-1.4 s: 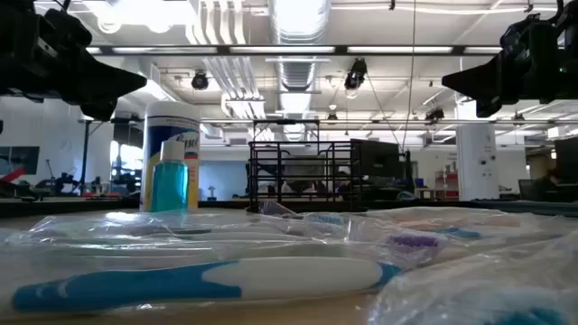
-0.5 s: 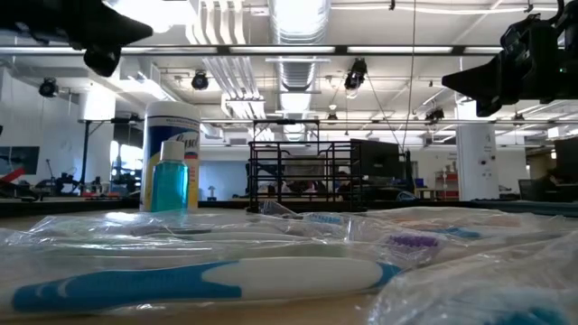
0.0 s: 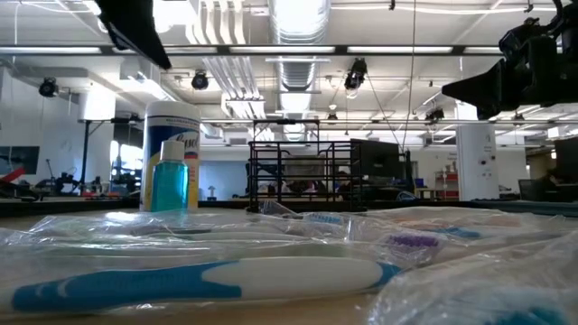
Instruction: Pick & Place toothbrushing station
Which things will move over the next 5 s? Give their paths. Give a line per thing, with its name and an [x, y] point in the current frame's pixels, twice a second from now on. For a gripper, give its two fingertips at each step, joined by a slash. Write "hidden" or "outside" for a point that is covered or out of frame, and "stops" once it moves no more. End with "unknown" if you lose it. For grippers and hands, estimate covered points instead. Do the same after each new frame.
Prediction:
small blue mouthwash bottle: [170, 180] [170, 180] [170, 180] [170, 180] [170, 180] [170, 180] [170, 180] [172, 175] [183, 155] [194, 134] [179, 118]
robot's left gripper: [169, 66]/[169, 66] [189, 65]/[189, 57] [180, 96]/[175, 89] [174, 117]/[167, 108] [169, 128]/[168, 118] [177, 142]/[176, 135] [180, 152]/[180, 147] [178, 152]/[176, 148] [179, 152]/[177, 149] [189, 134]/[186, 130] [178, 49]/[173, 41]

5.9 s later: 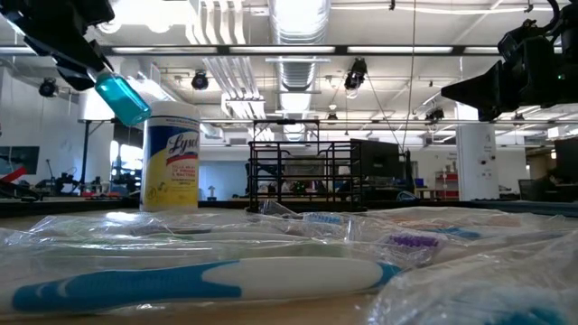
small blue mouthwash bottle: [119, 95] [138, 59] [157, 23] [225, 39] [275, 66] [291, 102] [297, 117] [294, 144] [295, 158] [296, 166] [297, 172]
robot's left gripper: [109, 73]/[102, 64] [106, 79]/[99, 69] [154, 24]/[150, 14] [220, 7]/[217, 1] [272, 51]/[269, 48] [284, 82]/[281, 81] [290, 93]/[286, 91] [286, 119]/[283, 117] [289, 136]/[285, 135] [292, 140]/[288, 139] [295, 149]/[291, 149]

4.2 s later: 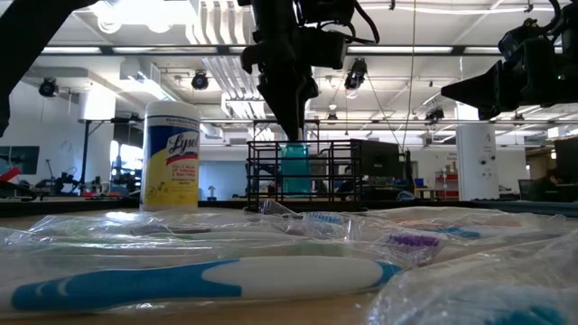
small blue mouthwash bottle: [295, 162] [296, 169] [297, 175] stops
robot's left gripper: [290, 136]/[286, 135] [292, 143]/[288, 142] [295, 149]/[291, 149] [298, 138]/[293, 137] [283, 94]/[278, 91] [228, 97]/[228, 97] [207, 137]/[207, 136] [204, 165]/[205, 165] [225, 180]/[225, 180] [225, 184]/[225, 184] [229, 184]/[229, 184]
robot's right gripper: [440, 92]/[440, 92] [440, 92]/[440, 92] [440, 92]/[440, 92] [440, 92]/[440, 92] [440, 93]/[440, 93] [440, 98]/[440, 98] [432, 110]/[432, 111] [441, 75]/[440, 75] [387, 110]/[387, 110] [342, 179]/[342, 179] [342, 183]/[342, 183]

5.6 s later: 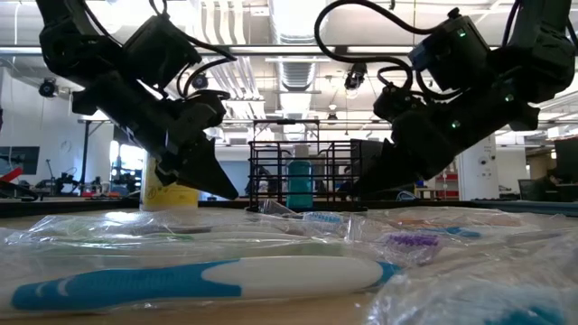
robot's left gripper: [235, 188]/[236, 188] [224, 147]/[224, 147] [250, 92]/[250, 92] [296, 107]/[296, 107] [300, 129]/[300, 129] [294, 138]/[294, 138] [292, 140]/[292, 140] [290, 135]/[290, 135] [260, 95]/[260, 95] [173, 88]/[173, 88] [153, 107]/[153, 107]
robot's right gripper: [348, 194]/[348, 194] [345, 161]/[345, 161] [343, 103]/[343, 103] [366, 104]/[366, 104] [370, 106]/[370, 106] [369, 104]/[369, 104] [369, 104]/[369, 104] [369, 104]/[369, 104] [373, 110]/[372, 110] [387, 63]/[386, 63] [396, 34]/[395, 34]

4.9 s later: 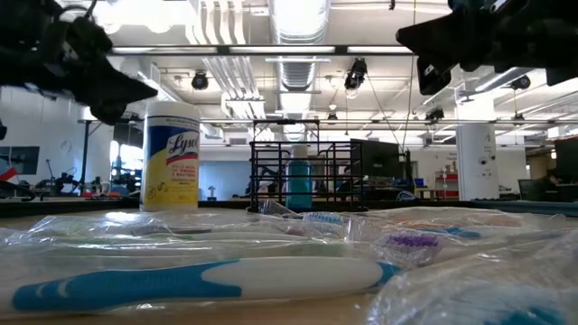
robot's left gripper: [154, 103]/[154, 103] [150, 116]/[150, 115] [150, 117]/[150, 116] [150, 116]/[150, 116] [147, 108]/[147, 107] [145, 111]/[145, 111] [145, 112]/[145, 111] [144, 116]/[143, 115] stops
robot's right gripper: [396, 35]/[396, 35] [412, 51]/[412, 51] outside outside outside outside outside outside outside outside outside

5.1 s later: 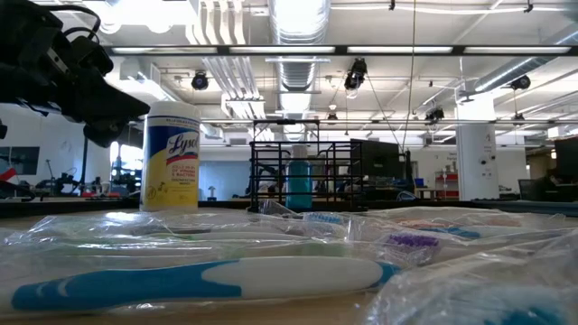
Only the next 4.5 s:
small blue mouthwash bottle: hidden hidden hidden [433, 43] [438, 64] [433, 64] [399, 60] [349, 71] [324, 82] [315, 94]
robot's right gripper: outside outside outside outside/[459, 7] [474, 60]/[464, 67] [471, 48]/[461, 56] [422, 30]/[419, 36] [358, 46]/[354, 50] [321, 56]/[315, 59] [316, 70]/[311, 73]

